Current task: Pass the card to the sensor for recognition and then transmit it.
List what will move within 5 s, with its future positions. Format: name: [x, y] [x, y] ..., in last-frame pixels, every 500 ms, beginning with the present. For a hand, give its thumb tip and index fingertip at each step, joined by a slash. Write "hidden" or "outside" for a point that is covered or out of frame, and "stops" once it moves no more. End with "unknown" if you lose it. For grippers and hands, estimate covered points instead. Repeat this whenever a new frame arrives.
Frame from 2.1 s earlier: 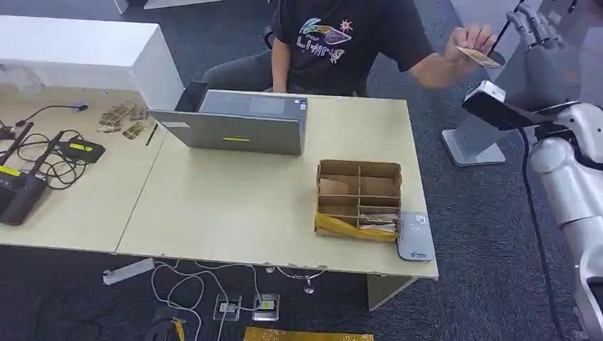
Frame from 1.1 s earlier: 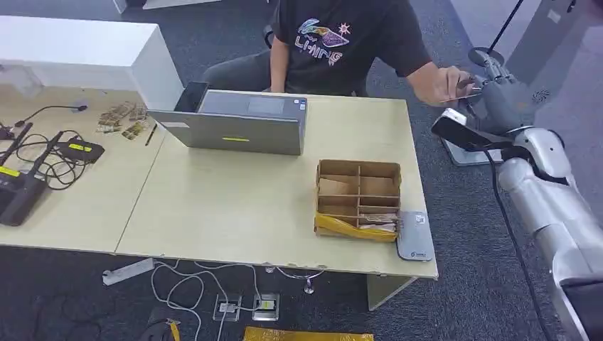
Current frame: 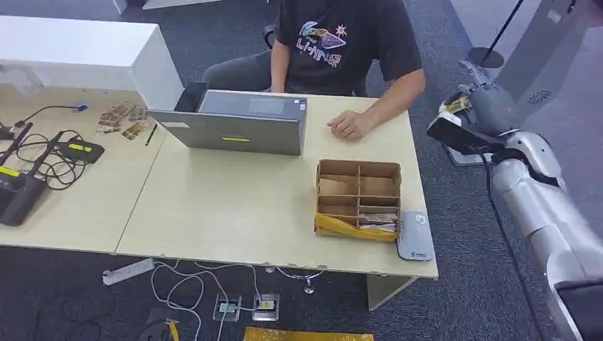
yellow printed card: [457, 105] [451, 150] [448, 191] [444, 221] [438, 232] [432, 234] [424, 233] [422, 234] [423, 235] stops
robot hand: [455, 109]/[459, 95] [450, 154]/[448, 140] [446, 194]/[443, 182] [441, 225]/[438, 213] [436, 236]/[433, 224] [429, 238]/[426, 226] [422, 237]/[419, 225] [420, 238]/[416, 226] [420, 239]/[417, 227] stops

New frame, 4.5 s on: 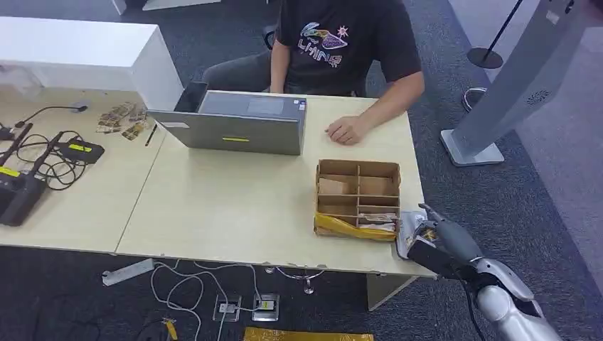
yellow printed card: [424, 235] [427, 236] [432, 234] [457, 212] [491, 130] [503, 76] [458, 97] [415, 117] [365, 124] [349, 126] [349, 126]
robot hand: [421, 239]/[418, 228] [423, 240]/[420, 229] [428, 238]/[426, 227] [454, 216]/[452, 204] [490, 134]/[487, 121] [502, 81]/[501, 66] [467, 100]/[472, 77] [459, 104]/[476, 63] [460, 80]/[489, 41] [417, 135]/[440, 77] [405, 167]/[419, 110]
human hand on the right: [334, 125]/[326, 130] [334, 125]/[325, 130] [334, 125]/[325, 130] [334, 125]/[325, 130] [385, 107]/[381, 113] [482, 73]/[486, 82] [455, 87]/[458, 98] [418, 113]/[424, 117] [371, 128]/[371, 136] [356, 133]/[354, 142] [356, 133]/[354, 142]

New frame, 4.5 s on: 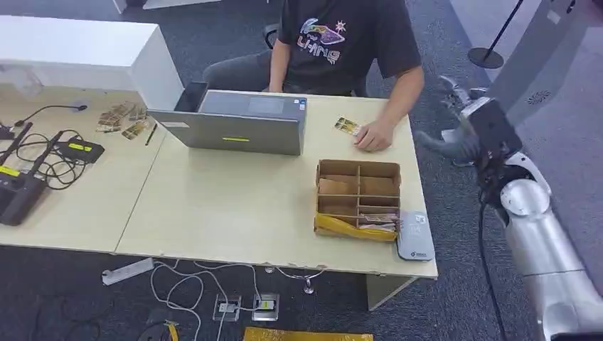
robot hand: [417, 135]/[440, 77] [405, 167]/[419, 110] [394, 199]/[398, 143] [382, 232]/[377, 175] [373, 236]/[374, 178] [365, 240]/[371, 181] [358, 243]/[368, 184] [355, 243]/[366, 187] [364, 236]/[377, 180] [387, 223]/[403, 170] [388, 224]/[404, 175]

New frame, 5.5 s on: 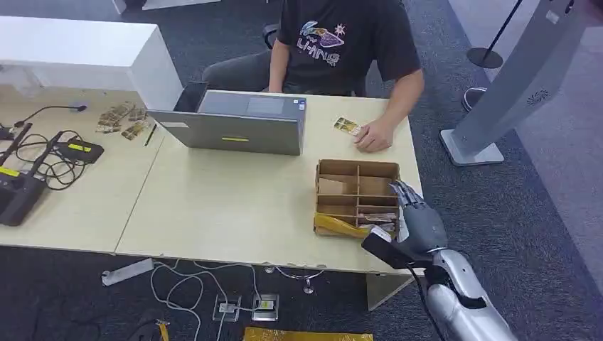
robot hand: [379, 231]/[390, 184] [370, 237]/[381, 190] [362, 241]/[370, 194] [361, 238]/[363, 206] [366, 233]/[374, 186] [378, 225]/[390, 175] [380, 228]/[392, 180] [369, 238]/[378, 193] [363, 240]/[371, 195] [365, 238]/[375, 192] [376, 227]/[390, 181]

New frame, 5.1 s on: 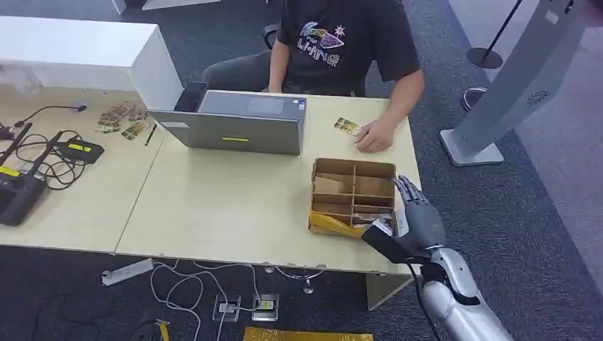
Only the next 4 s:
brown printed packet: [373, 218] [373, 218] [375, 216] [377, 214] [378, 213] [390, 195] [435, 132] [454, 114] [449, 118]
robot hand: [379, 225]/[393, 179] [376, 227]/[388, 182] [375, 225]/[382, 193] [375, 220]/[375, 206] [376, 219]/[375, 208] [388, 200]/[387, 189] [436, 137]/[435, 123] [454, 119]/[461, 105] [447, 123]/[456, 109]
human hand on the right: [356, 133]/[354, 142] [356, 133]/[354, 142] [356, 133]/[354, 142] [356, 133]/[354, 142] [356, 133]/[354, 142] [359, 130]/[358, 140] [385, 116]/[387, 126] [443, 109]/[453, 109] [448, 114]/[455, 118]

